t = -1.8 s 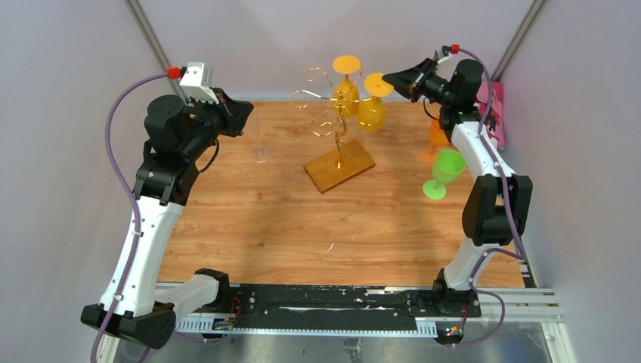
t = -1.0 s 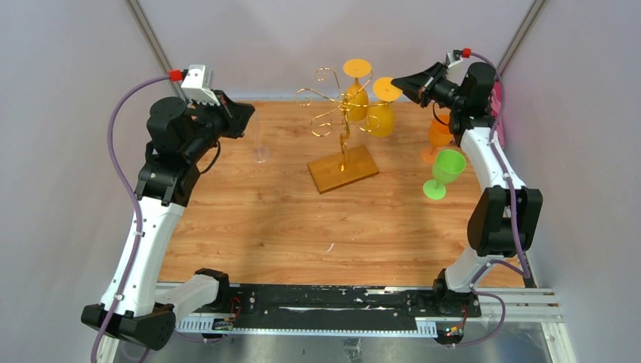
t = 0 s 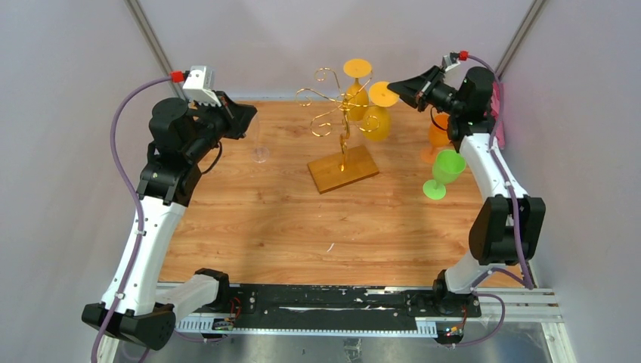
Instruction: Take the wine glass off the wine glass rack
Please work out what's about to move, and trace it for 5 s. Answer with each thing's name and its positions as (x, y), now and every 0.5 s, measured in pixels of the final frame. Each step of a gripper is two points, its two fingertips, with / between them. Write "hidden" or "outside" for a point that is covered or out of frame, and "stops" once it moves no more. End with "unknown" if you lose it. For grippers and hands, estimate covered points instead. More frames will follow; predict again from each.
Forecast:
yellow wine glass: (379, 113) (368, 105) (386, 100) (406, 113) (433, 89) (363, 78) (344, 83) (320, 94) (305, 104) (246, 92) (164, 92)
robot's left gripper: (254, 107)/(254, 107) (254, 107)/(254, 107) (254, 108)/(254, 108) (257, 113)/(257, 113) (277, 92)/(280, 92) (304, 87)/(299, 97) (307, 92)/(301, 100) (302, 98)/(298, 103) (286, 118)/(285, 119) (234, 97)/(234, 98) (188, 102)/(189, 101)
robot's right gripper: (388, 87)/(388, 87) (375, 78)/(375, 78) (396, 73)/(396, 73) (416, 85)/(416, 85) (451, 73)/(451, 73) (392, 56)/(392, 56) (383, 63)/(383, 63) (355, 69)/(355, 69) (347, 73)/(343, 73) (377, 75)/(354, 77) (408, 82)/(397, 81)

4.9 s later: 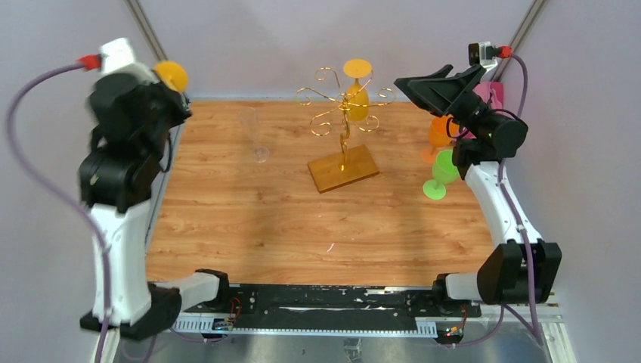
yellow wine glass: (160, 88) (194, 124) (205, 129) (217, 134) (223, 135) stops
robot's left gripper: (177, 93)/(178, 92) (207, 126)/(208, 126) (227, 133)/(227, 132) (230, 133)/(230, 133) (228, 133)/(236, 130) (219, 109)/(230, 106) (216, 80)/(229, 77) (236, 94)/(249, 95) (231, 97)/(244, 98) stops
robot's right gripper: (409, 80)/(396, 79) (403, 91)/(404, 91) (398, 90)/(400, 94) (398, 90)/(400, 95) (398, 90)/(399, 96) (397, 90)/(398, 97) (398, 63)/(398, 70) (389, 53)/(390, 58) (359, 61)/(360, 65) (358, 62)/(359, 65) (363, 60)/(363, 62)

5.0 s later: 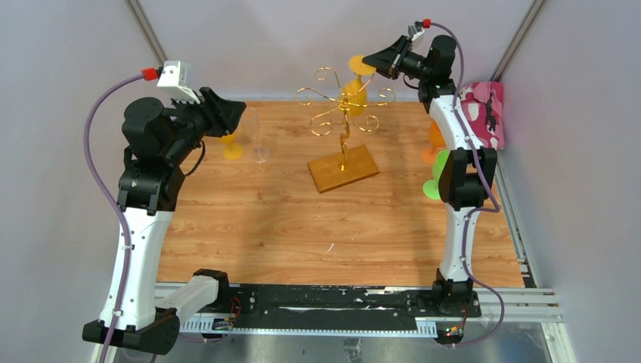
yellow wine glass: (357, 88) (361, 81) (366, 86) (364, 89) (352, 88) (350, 78) (377, 72) (413, 58) (414, 77) (377, 70) (346, 83)
robot's left gripper: (230, 102)/(244, 102) (232, 104)/(246, 104) (235, 105)/(248, 105) (236, 105)/(249, 105) (236, 105)/(249, 105) (236, 107)/(249, 107) (235, 110)/(247, 110) (236, 106)/(249, 104) (263, 70)/(276, 70) (311, 83)/(313, 90) (313, 90)/(308, 101)
robot's right gripper: (364, 60)/(364, 62) (365, 59)/(365, 59) (372, 63)/(372, 63) (369, 66)/(369, 66) (355, 65)/(355, 65) (353, 53)/(353, 53) (384, 48)/(384, 48) (421, 37)/(421, 37) (426, 69)/(426, 69) (407, 57)/(407, 57) (378, 70)/(378, 70)

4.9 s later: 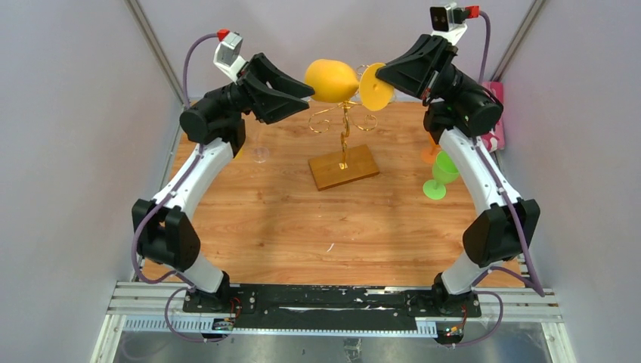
yellow wine glass: (346, 83) (351, 85) (336, 90) (317, 95) (300, 103) (281, 104) (191, 91) (179, 131) (216, 159) (231, 168) (234, 166)
robot's left gripper: (313, 90)/(308, 101) (310, 92)/(304, 102) (310, 89)/(305, 97) (299, 100)/(293, 110) (289, 117)/(289, 117) (280, 125)/(279, 125) (200, 91)/(201, 91) (204, 145)/(205, 144) (238, 176)/(238, 176) (243, 173)/(244, 173) (245, 166)/(245, 166)
robot's right gripper: (377, 69)/(377, 69) (387, 79)/(387, 79) (367, 81)/(367, 81) (356, 80)/(356, 80) (343, 74)/(343, 74) (351, 81)/(329, 79) (392, 80)/(372, 76) (398, 90)/(389, 84) (389, 104)/(393, 100) (386, 108)/(393, 107) (388, 107)/(395, 107)

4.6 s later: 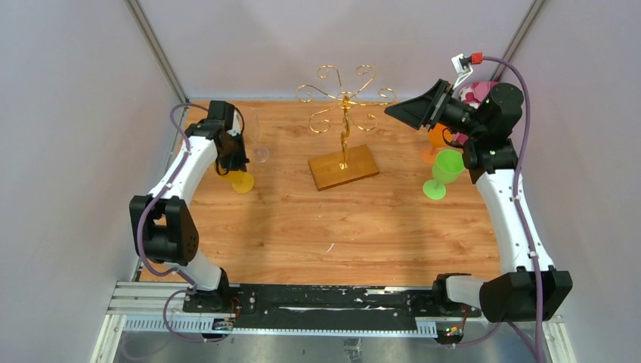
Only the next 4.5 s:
robot's left gripper: (244, 170)/(244, 170) (245, 164)/(247, 163) (244, 162)/(251, 161) (233, 136)/(242, 134) (208, 96)/(221, 96) (237, 95)/(252, 101) (282, 108)/(295, 117) (260, 111)/(276, 115) (253, 110)/(270, 114) unknown
robot's right gripper: (386, 108)/(393, 107) (388, 106)/(396, 106) (388, 105)/(394, 106) (388, 105)/(394, 106) (388, 107)/(400, 108) (399, 109)/(420, 107) (395, 116)/(429, 110) (402, 121)/(438, 115) (405, 119)/(442, 113) unknown

